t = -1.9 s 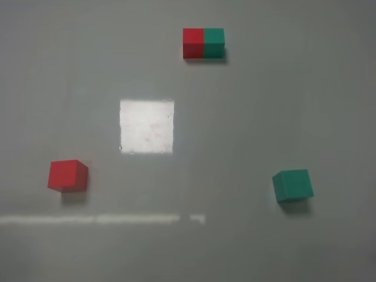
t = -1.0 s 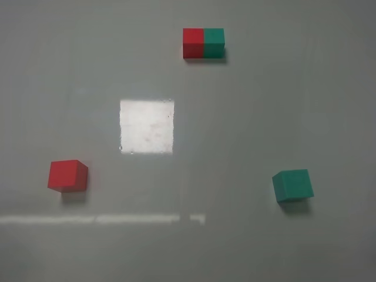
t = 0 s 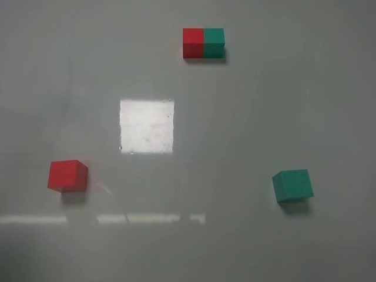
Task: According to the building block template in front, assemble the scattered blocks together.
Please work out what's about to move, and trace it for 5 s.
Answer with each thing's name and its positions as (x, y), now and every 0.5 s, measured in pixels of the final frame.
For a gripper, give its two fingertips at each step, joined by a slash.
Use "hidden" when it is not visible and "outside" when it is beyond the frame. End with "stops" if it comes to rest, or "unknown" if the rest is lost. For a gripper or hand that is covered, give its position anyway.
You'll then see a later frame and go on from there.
red cube: (68, 176) (68, 176) (68, 176) (68, 176) (68, 176) (68, 176) (68, 176) (68, 176) (66, 175) (57, 144) (82, 108)
left gripper: outside outside (8, 105)/(4, 163) (37, 129)/(23, 184) (56, 146)/(38, 198) (60, 152)/(46, 198) (64, 157)/(52, 195) (68, 161)/(59, 191) (68, 163)/(60, 188) (59, 133)/(52, 158) (86, 97)/(83, 123)

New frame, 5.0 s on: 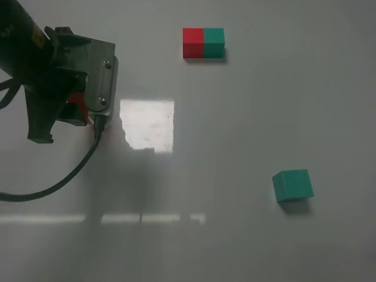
red cube: (82, 108) (112, 110) (134, 112) (139, 116) stops
left gripper: (86, 97)/(83, 123) (112, 100)/(109, 124) (131, 102)/(129, 125) (136, 105)/(135, 128) (139, 104)/(138, 131) (129, 92)/(128, 124) (112, 75)/(112, 110) (68, 63)/(61, 86) (11, 36)/(9, 57) outside outside

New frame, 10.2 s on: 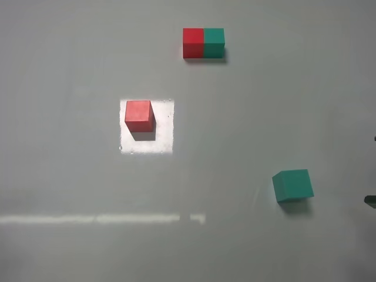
green cube: (293, 186) (293, 186) (293, 186) (293, 186) (293, 186) (293, 186) (293, 186) (293, 186) (290, 187) (304, 171) (299, 133)
right gripper: (375, 139)/(365, 200) (332, 138)/(337, 195) (296, 143)/(305, 202) (289, 154)/(300, 208) (290, 155)/(297, 206) (288, 158)/(294, 205) (286, 160)/(292, 206) (285, 166)/(290, 207) (285, 171)/(288, 206) (300, 156)/(302, 190) (295, 117)/(297, 151)

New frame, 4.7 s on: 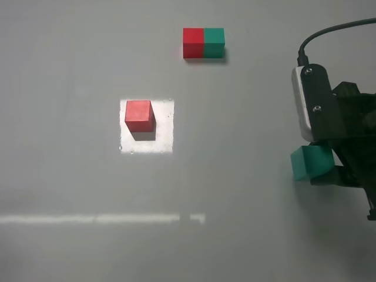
green cube: (313, 163) (292, 116) (238, 114) (199, 107) (177, 103) (173, 105) (166, 108) (162, 109) (160, 109) (158, 111) (156, 114)
right gripper: (307, 147)/(311, 182) (289, 100)/(289, 134) (238, 101)/(240, 131) (199, 97)/(200, 124) (178, 93)/(178, 119) (173, 95)/(172, 121) (166, 98)/(166, 123) (163, 100)/(162, 125) (161, 99)/(160, 125) (158, 101)/(157, 126) (156, 104)/(155, 128)

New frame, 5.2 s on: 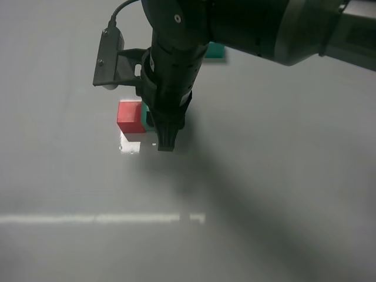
right gripper: (155, 105)/(154, 129) (155, 100)/(154, 134) (161, 91)/(159, 132) (185, 73)/(182, 110) (229, 61)/(225, 95) (311, 60)/(307, 89) (364, 58)/(361, 86) outside outside outside outside

